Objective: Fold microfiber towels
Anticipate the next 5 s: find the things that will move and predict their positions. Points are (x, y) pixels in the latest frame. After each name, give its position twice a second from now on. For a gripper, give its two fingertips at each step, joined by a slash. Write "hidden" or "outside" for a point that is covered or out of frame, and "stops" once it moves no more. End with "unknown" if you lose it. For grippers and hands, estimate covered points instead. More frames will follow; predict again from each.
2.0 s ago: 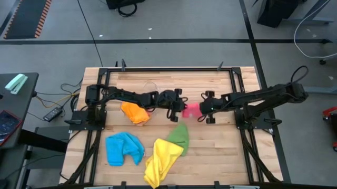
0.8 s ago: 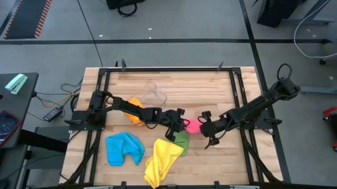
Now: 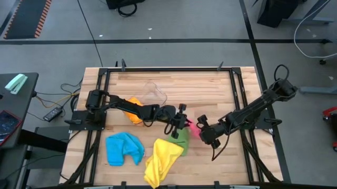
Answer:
pink microfiber towel: (193, 130) (193, 129) (192, 118) (191, 91) (189, 101) (188, 113) (192, 117) (195, 118) (197, 119) (199, 121) (203, 123)
robot's left gripper: (193, 125)/(193, 127) (190, 126)/(189, 130) (187, 117)/(185, 125) (182, 121)/(180, 127) (180, 123)/(178, 128) (178, 126)/(177, 130) stops
robot's right gripper: (199, 135)/(198, 134) (200, 131)/(200, 131) (202, 116)/(202, 116) (200, 84)/(200, 83) (197, 104)/(197, 104) (196, 125)/(195, 121) (201, 128)/(200, 121) (205, 128)/(204, 121) (201, 115)/(203, 109) (214, 118)/(217, 112) (210, 124)/(211, 117)

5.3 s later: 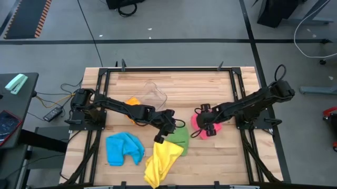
pink microfiber towel: (206, 124) (203, 114) (203, 114) (203, 114) (203, 114) (202, 116) (200, 122) (199, 125) (199, 126) stops
robot's left gripper: (175, 130)/(174, 133) (175, 131)/(173, 134) (174, 131)/(173, 135) (174, 132)/(172, 135) (174, 132)/(172, 135) (174, 132)/(172, 135) (187, 131)/(186, 134) (198, 128)/(198, 129) (197, 126)/(197, 126) (192, 130)/(192, 130) (192, 130)/(192, 130)
robot's right gripper: (202, 125)/(201, 118) (199, 112)/(202, 107) (198, 116)/(200, 110) (199, 127)/(199, 120) (202, 127)/(203, 119) (203, 125)/(204, 122) (202, 136)/(202, 136) (201, 135)/(201, 134) (202, 137)/(202, 137) (203, 137)/(202, 135) (199, 141)/(198, 134)

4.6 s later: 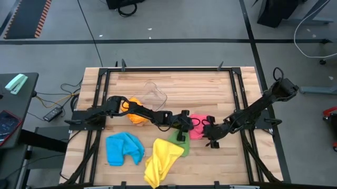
robot's left gripper: (192, 130)/(192, 130) (192, 130)/(192, 130) (192, 130)/(192, 130) (192, 131)/(192, 132) (190, 136)/(190, 136) (190, 137)/(190, 138) (190, 137)/(190, 138) (190, 137)/(190, 137) (187, 137)/(187, 137) (193, 131)/(193, 133) (188, 131)/(187, 133)
robot's right gripper: (202, 137)/(202, 134) (198, 142)/(197, 135) (196, 140)/(196, 135) (198, 139)/(198, 139) (200, 143)/(200, 143) (196, 138)/(196, 138) (194, 131)/(194, 131) (192, 128)/(192, 128) stops

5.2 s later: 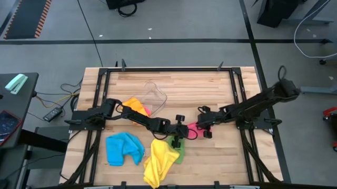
pink microfiber towel: (199, 130) (198, 130) (198, 129) (198, 129) (198, 129) (198, 129) (198, 128) (196, 126) (195, 124) stops
robot's left gripper: (187, 131)/(187, 133) (187, 131)/(187, 133) (187, 131)/(187, 133) (187, 131)/(187, 133) (187, 131)/(187, 133) (187, 131)/(187, 133) (187, 131)/(187, 133) (188, 130)/(188, 132) (192, 125)/(191, 133) (195, 117)/(197, 129) (194, 116)/(195, 129)
robot's right gripper: (196, 126)/(196, 124) (194, 132)/(194, 129) (201, 127)/(201, 125) (202, 127)/(202, 125) (198, 139)/(196, 132) (196, 137)/(193, 129) (197, 129)/(194, 124) (197, 125)/(196, 125) (201, 123)/(201, 122) (197, 121)/(197, 120) (195, 122)/(196, 122)

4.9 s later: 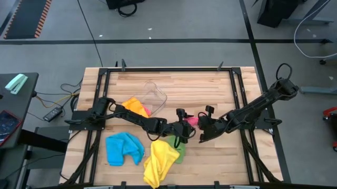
pink microfiber towel: (193, 123) (195, 124) (195, 125) (182, 121) (168, 113) (150, 93) (138, 86) (137, 90) (142, 96) (146, 101) (150, 105)
robot's left gripper: (194, 116)/(195, 128) (195, 117)/(196, 128) (194, 121)/(194, 124) (184, 123)/(184, 124) (163, 111)/(163, 112) (144, 91)/(144, 91) (132, 81)/(132, 82) (134, 87)/(134, 88) (142, 97)/(143, 98) (147, 101)/(147, 102) (151, 102)/(152, 104)
robot's right gripper: (195, 122)/(195, 121) (196, 124)/(196, 123) (196, 126)/(196, 125) (200, 128)/(200, 122) (199, 127)/(200, 121) stops

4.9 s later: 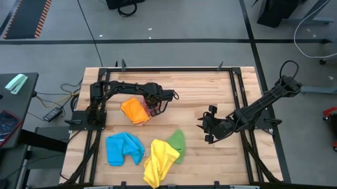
robot's left gripper: (150, 102)/(150, 104) (152, 101)/(153, 108) (151, 94)/(153, 101) (154, 101)/(155, 105) (154, 104)/(154, 106) (148, 100)/(148, 101) (151, 100)/(151, 102) (149, 101)/(148, 104) (151, 99)/(148, 104) (152, 104)/(152, 105) (157, 106)/(157, 106)

